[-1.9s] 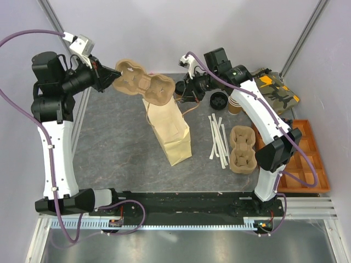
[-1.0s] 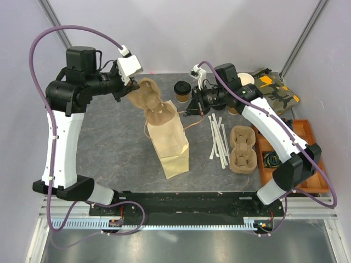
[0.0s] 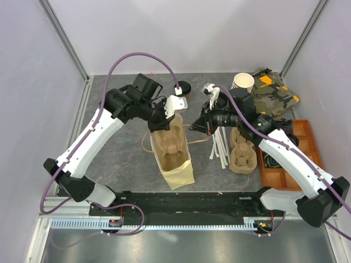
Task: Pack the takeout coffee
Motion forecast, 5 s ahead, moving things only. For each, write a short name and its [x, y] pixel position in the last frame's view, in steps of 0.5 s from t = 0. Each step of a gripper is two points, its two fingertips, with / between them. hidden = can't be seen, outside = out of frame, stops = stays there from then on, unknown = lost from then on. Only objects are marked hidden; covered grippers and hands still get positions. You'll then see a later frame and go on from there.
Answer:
brown pulp cup carrier: [171, 143] [174, 150] [176, 156] [174, 157] [173, 157] [173, 157] [173, 157] [173, 157] [173, 157] [173, 157] [178, 154]
paper bag with handles: [172, 153] [175, 156] [177, 159] [177, 159] [175, 158] [175, 157] [175, 157] [175, 157] [175, 157] [175, 157] [180, 152]
robot's left gripper: [170, 128]/[170, 128] [175, 141]/[175, 141] [177, 147]/[177, 147] [174, 142]/[177, 151] [178, 116]/[183, 132] [145, 94]/[157, 106] [148, 107]/[158, 117] [149, 100]/[159, 105] [150, 88]/[160, 91] [145, 100]/[155, 102] [140, 104]/[150, 106]
robot's right gripper: [189, 127]/[189, 127] [196, 136]/[196, 136] [194, 137]/[194, 137] [194, 137]/[194, 137] [195, 137]/[195, 137] [193, 137]/[193, 137] [189, 141]/[192, 127] [188, 117]/[199, 98] [198, 96]/[212, 83] [177, 117]/[175, 100] [172, 125]/[170, 119]

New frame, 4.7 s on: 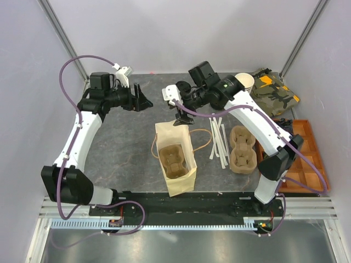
brown pulp cup carrier: [173, 157] [181, 151] [188, 146] [195, 140] [195, 137] [195, 136] [194, 136] [193, 136] [191, 137] [184, 142] [181, 146]
paper bag with handles: [175, 157] [182, 149] [189, 141] [195, 133] [196, 130] [195, 129] [195, 129] [194, 129] [192, 131] [184, 137] [181, 142]
coffee cup with black lid: [182, 91] [182, 91] [182, 91] [182, 91] [182, 91] [182, 92] [179, 95] [176, 98] [169, 106] [154, 125] [151, 129]
robot's left gripper: [142, 102]/[153, 104] [139, 104]/[149, 106] [148, 87]/[159, 85] [167, 82]/[178, 80] [170, 86]/[180, 83] [173, 87]/[180, 84] [175, 87]/[180, 85] [174, 88]/[178, 87] [161, 100]/[165, 99] [145, 121]/[148, 121] [144, 124]/[149, 124]
robot's right gripper: [174, 124]/[170, 108] [169, 125]/[169, 125] [190, 113]/[190, 113] [208, 101]/[208, 101] [210, 99]/[210, 99] [210, 98]/[210, 98] [210, 98]/[210, 98] [209, 98]/[209, 98] [205, 99]/[205, 99] [192, 106]/[192, 106] [183, 111]/[183, 111]

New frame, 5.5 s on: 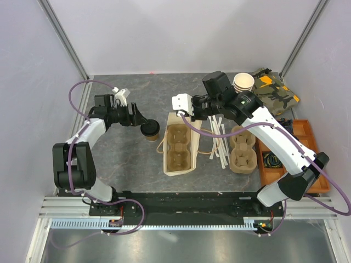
brown pulp cup carrier: [179, 147] [179, 150] [179, 154] [179, 155] stops
robot's left gripper: [138, 120]/[148, 121] [135, 116]/[145, 125] [145, 110]/[154, 122] [141, 103]/[153, 114] [144, 113]/[156, 124] [144, 119]/[156, 129] [144, 121]/[155, 131] stops
robot's right gripper: [183, 114]/[183, 114] [184, 116]/[184, 116] [186, 118]/[186, 118] stops

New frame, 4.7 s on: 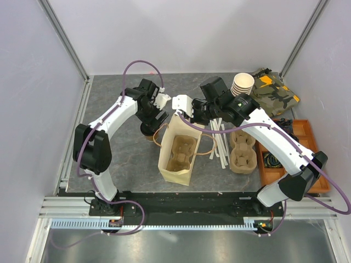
brown pulp cup carrier: [181, 156] [181, 156] [178, 158] [178, 159] [177, 161] [177, 162] [177, 162] [176, 162] [176, 162] [175, 161] [173, 160]
paper bag with handles: [180, 150] [180, 150] [178, 155] [178, 157] [177, 156] [176, 155] [176, 155] [176, 155] [176, 155] [175, 154] [173, 153]
coffee cup with black lid: [150, 130] [149, 130] [145, 116] [144, 101] [139, 98] [145, 109] [154, 124] [163, 125] [171, 126] [166, 129] [156, 118]
robot's left gripper: [146, 121]/[157, 131] [146, 122]/[156, 131] [141, 109]/[152, 118] [133, 93]/[146, 100] [123, 89]/[138, 98] [125, 105]/[137, 123] [141, 113]/[147, 134] [152, 111]/[154, 135] [164, 112]/[164, 136] [154, 120]/[155, 142] [151, 113]/[155, 135]
robot's right gripper: [188, 119]/[188, 119] [188, 119]/[188, 119] [186, 123]/[186, 123] [183, 126]/[183, 126] [183, 124]/[183, 124] [183, 123]/[183, 123] [181, 122]/[181, 122] [180, 122]/[180, 122] [180, 120]/[180, 120] [181, 122]/[181, 122] [183, 122]/[183, 122]

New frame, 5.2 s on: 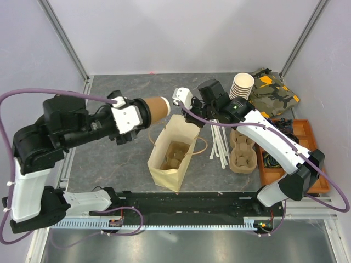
brown pulp cup carrier: [173, 159] [173, 156] [173, 158] [171, 164] [171, 166] stops
paper bag with handles: [173, 152] [173, 150] [172, 153] [167, 160] [168, 162] stops
coffee cup with black lid: [152, 110] [131, 107] [126, 113] [124, 128] [121, 136] [120, 138] stops
robot's left gripper: [136, 103]/[144, 125] [117, 104]/[131, 121] [120, 107]/[132, 115] [120, 120]/[131, 127] [113, 131]/[125, 136] [113, 131]/[125, 137] [111, 132]/[126, 139] [110, 130]/[126, 135] [110, 132]/[126, 136] stops
robot's right gripper: [186, 120]/[186, 120] [188, 120]/[188, 120] [190, 121]/[190, 121] [178, 133]/[178, 133] stops

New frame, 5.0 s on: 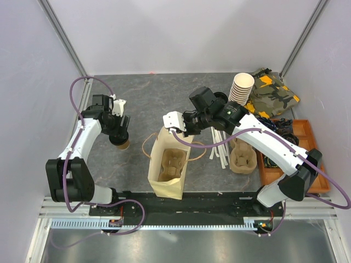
brown pulp cup carrier: [172, 167] [172, 165] [172, 164] [171, 164] [171, 164] [170, 164] [168, 167] [169, 151] [169, 138] [170, 135] [169, 134]
paper bag with handles: [169, 163] [171, 159] [172, 160] [172, 160] [172, 159] [171, 158] [168, 159] [170, 144] [170, 132] [170, 129] [169, 128]
coffee cup with black lid: [120, 139] [120, 134] [121, 116] [129, 101] [132, 122] [138, 135] [141, 132] [146, 117] [155, 105] [163, 109] hidden
robot's left gripper: [112, 133]/[126, 136] [111, 128]/[125, 132] [110, 109]/[124, 114] [114, 93]/[129, 103] [116, 111]/[129, 132] [123, 124]/[131, 149] [127, 120]/[134, 143] [132, 108]/[138, 128] [140, 90]/[146, 111] [155, 97]/[161, 118] [158, 108]/[162, 129]
robot's right gripper: [178, 131]/[178, 131] [178, 127]/[178, 127] [177, 129]/[177, 129] [176, 129]/[176, 129] [175, 127]/[175, 127] [173, 126]/[173, 126] [172, 128]/[172, 128] [176, 119]/[176, 119] [177, 100]/[177, 100] [183, 98]/[183, 98] [177, 100]/[177, 100]

